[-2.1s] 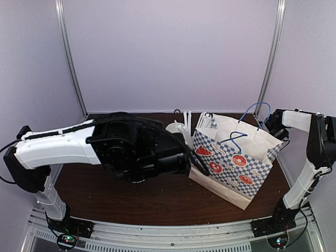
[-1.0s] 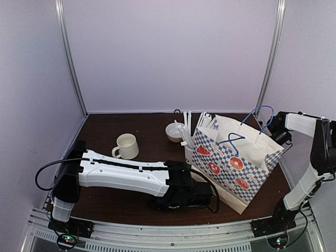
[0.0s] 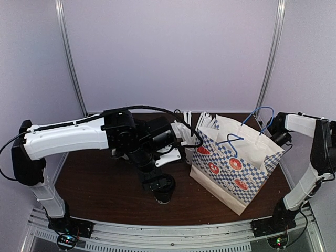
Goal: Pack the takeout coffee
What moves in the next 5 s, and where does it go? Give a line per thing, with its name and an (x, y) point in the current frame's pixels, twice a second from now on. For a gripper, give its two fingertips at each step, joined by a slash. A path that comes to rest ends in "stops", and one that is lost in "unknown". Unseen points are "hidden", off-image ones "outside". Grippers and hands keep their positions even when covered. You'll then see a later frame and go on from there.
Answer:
black lidded coffee cup: (164, 189) (164, 189) (164, 189) (164, 190) (163, 185) (162, 173) (161, 160) (163, 140) (164, 126) (170, 113) (199, 125)
robot's left gripper: (153, 165)/(161, 189) (159, 169)/(165, 192) (158, 171)/(163, 192) (159, 174)/(163, 193) (162, 174)/(165, 192) (156, 153)/(161, 173) (151, 143)/(156, 163) (149, 124)/(155, 145) (149, 111)/(156, 132) (150, 96)/(158, 118) (183, 106)/(189, 131)
robot's right gripper: (245, 165)/(248, 164) (245, 165)/(248, 164) (245, 165)/(248, 164) (245, 165)/(248, 164) (243, 168)/(245, 166) (265, 133)/(270, 130) (275, 119)/(281, 113) (259, 143)/(262, 138) (254, 136)/(254, 136) (257, 137)/(257, 137) (254, 140)/(254, 140)

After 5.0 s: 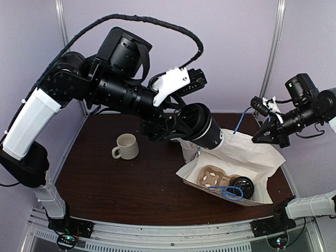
blue checkered paper bag: (233, 168) (228, 177) (223, 185) (219, 191) (218, 196) (218, 201) (217, 205) (216, 206) (216, 204) (214, 202) (213, 203)
black lidded coffee cup: (201, 126) (213, 165) hidden hidden hidden hidden hidden hidden hidden hidden hidden
black lidded coffee cup: (242, 188) (238, 190) hidden hidden (232, 197) (230, 199) (229, 204) (229, 205) (228, 203) (227, 200) (226, 200)
brown cardboard cup carrier: (222, 181) (218, 189) hidden hidden (213, 195) (213, 196) hidden (211, 197) hidden hidden hidden
robot's left gripper: (185, 108)/(190, 134) (206, 142)/(206, 172) (211, 159)/(208, 187) (205, 171)/(199, 197) (201, 180)/(197, 208) (197, 191)/(193, 218) (196, 200)/(193, 227) (195, 194)/(190, 218) (201, 197)/(194, 219) (203, 189)/(197, 213) (199, 190)/(192, 212)
robot's right gripper: (253, 140)/(253, 140) (245, 148)/(245, 148) (245, 152)/(244, 151) (246, 168)/(242, 161) (253, 170)/(243, 158) (256, 150)/(243, 132) (251, 153)/(244, 135) (238, 159)/(235, 145) (235, 162)/(233, 148) (231, 163)/(229, 150) (230, 163)/(228, 150)

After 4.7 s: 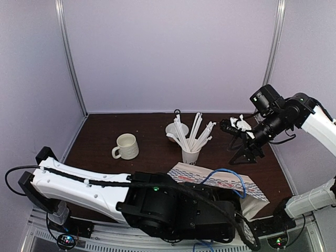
blue checkered paper bag: (214, 202) (213, 203) (211, 203) (211, 201) (212, 194) (213, 188) (215, 182) (216, 176) stops
black lidded coffee cup: (226, 200) (226, 200) (226, 199) (226, 199) (226, 197) hidden hidden hidden hidden (230, 186) (230, 187)
robot's left gripper: (203, 189)/(197, 213) (200, 191)/(194, 213) (200, 190)/(193, 210) (198, 186)/(191, 206) (198, 180)/(193, 200) (201, 173)/(198, 192) (200, 172)/(199, 190) (200, 171)/(200, 189) (201, 170)/(202, 187) (199, 170)/(200, 192) (198, 169)/(199, 192)
robot's right gripper: (230, 163)/(228, 150) (230, 165)/(228, 152) (228, 165)/(227, 153) (226, 166)/(225, 154) (228, 162)/(228, 151) (239, 153)/(239, 145) (240, 154)/(240, 147) (239, 160)/(239, 153) (239, 154)/(241, 148) (239, 150)/(241, 144) (239, 150)/(241, 144)

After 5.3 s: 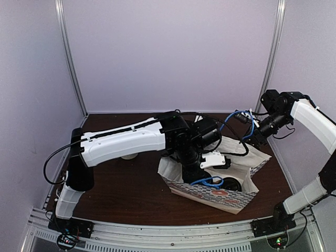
blue checkered paper bag: (215, 174) (216, 174) (216, 169) (216, 166) stops
white wrapped straw: hidden hidden (181, 145) (181, 145) (181, 145) (181, 145) (181, 145) (175, 130) (144, 92) (157, 105) (180, 143)
robot's left gripper: (199, 168)/(201, 192) (204, 157)/(206, 183) (208, 113)/(216, 145) (165, 98)/(178, 110) (153, 127)/(164, 128) (164, 135)/(173, 133) (171, 134)/(173, 133) (164, 119)/(164, 119) (127, 78)/(127, 78) (146, 90)/(146, 90) (189, 118)/(196, 118)
robot's right gripper: (239, 150)/(241, 144) (238, 150)/(240, 144) (237, 147)/(240, 142) (243, 136)/(248, 132) (256, 130)/(263, 128) (255, 133)/(262, 131) stops

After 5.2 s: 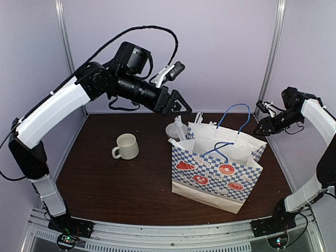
white wrapped straw: (184, 137) (184, 137) (184, 137) (184, 137) (185, 138) (184, 137) (184, 137) (185, 138) (184, 128) (179, 89) (203, 93)
robot's left gripper: (180, 109)/(191, 113) (152, 107)/(162, 107) (169, 106)/(176, 104) (177, 114)/(181, 113) (177, 118)/(184, 116) (177, 113)/(183, 112) (179, 114)/(184, 113) (181, 117)/(182, 116) (181, 110)/(181, 110) (163, 56)/(163, 56) (187, 58)/(187, 58)
robot's right gripper: (254, 134)/(261, 133) (259, 141)/(265, 139) (257, 141)/(263, 140) (255, 142)/(261, 141) (255, 142)/(261, 141) (254, 142)/(260, 141) (254, 142)/(260, 141) (254, 143)/(260, 142) (253, 144)/(259, 143) (253, 140)/(259, 140) (255, 135)/(260, 135)

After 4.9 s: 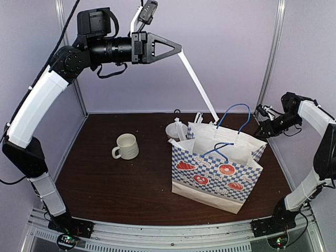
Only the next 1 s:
white wrapped straw: (200, 86) (223, 143) (218, 158)
robot's left gripper: (181, 50)/(181, 50) (222, 116)/(223, 116) (196, 96)/(207, 101)

